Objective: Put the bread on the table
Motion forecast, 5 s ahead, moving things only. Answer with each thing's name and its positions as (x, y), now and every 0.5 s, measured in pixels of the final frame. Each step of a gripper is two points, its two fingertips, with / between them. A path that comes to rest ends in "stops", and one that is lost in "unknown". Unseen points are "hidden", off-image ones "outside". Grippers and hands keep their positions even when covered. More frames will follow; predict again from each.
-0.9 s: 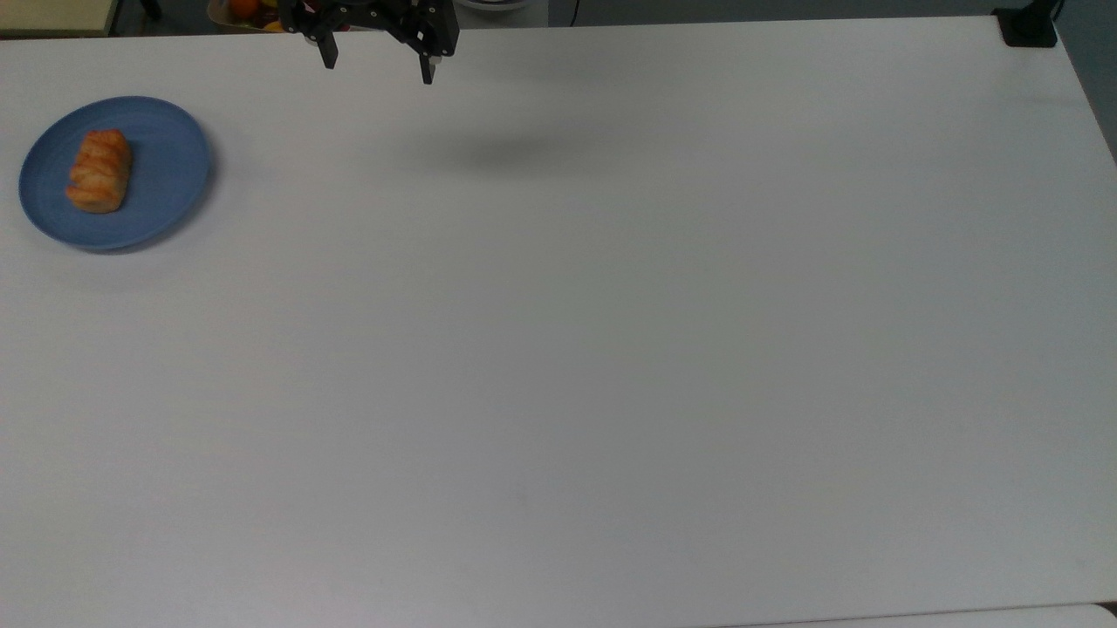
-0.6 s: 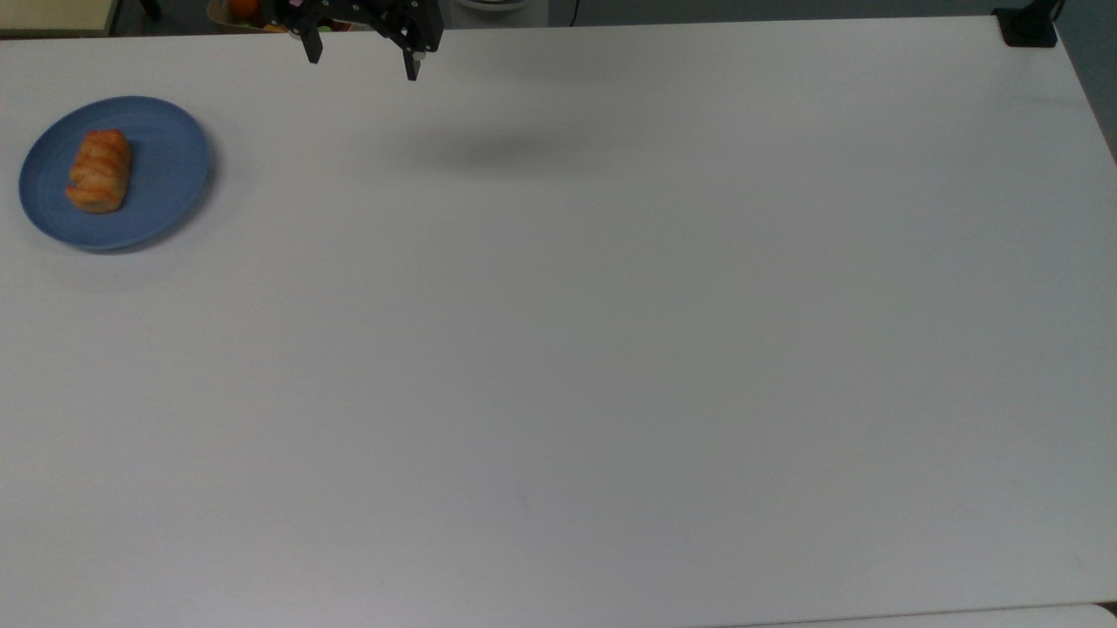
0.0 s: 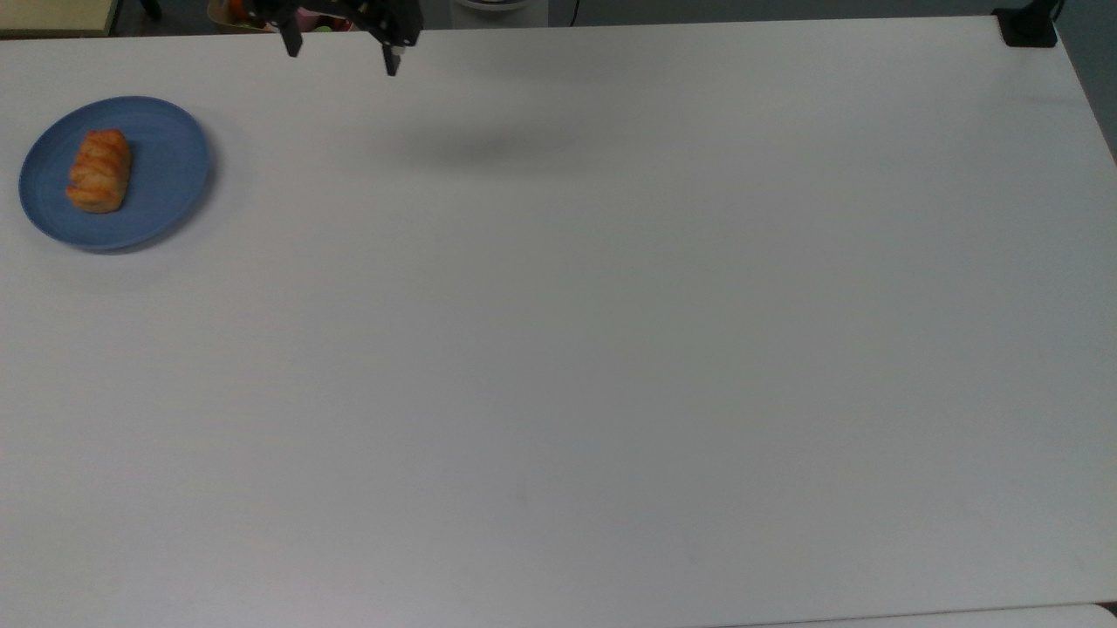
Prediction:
golden bread roll: (100, 171) (100, 171) (100, 171) (100, 171) (98, 171) (97, 169) (91, 147) (136, 167) (253, 210) (410, 278) (455, 328)
black robot gripper: (293, 56)/(391, 75) (159, 56)/(253, 72) (70, 112)/(154, 131) (46, 143)/(127, 162) (71, 166)/(118, 178) (85, 165)/(104, 172) (75, 138)/(96, 147) (119, 154)/(139, 163) (237, 199)/(258, 207) (399, 271)/(417, 277) (444, 326)/(462, 329)

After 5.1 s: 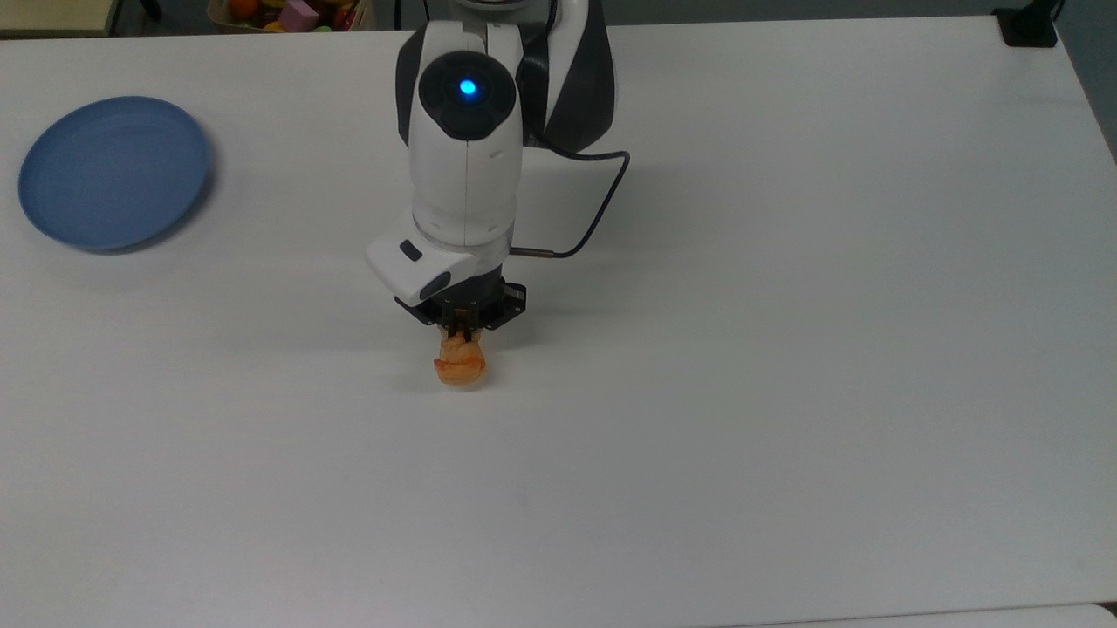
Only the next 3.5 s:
black robot gripper: (450, 337)/(468, 340) (438, 344)/(495, 358) (439, 351)/(508, 363) (428, 352)/(508, 363) (400, 325)/(489, 341) (359, 220)/(456, 241) (341, 119)/(442, 139) (342, 94)/(442, 113)

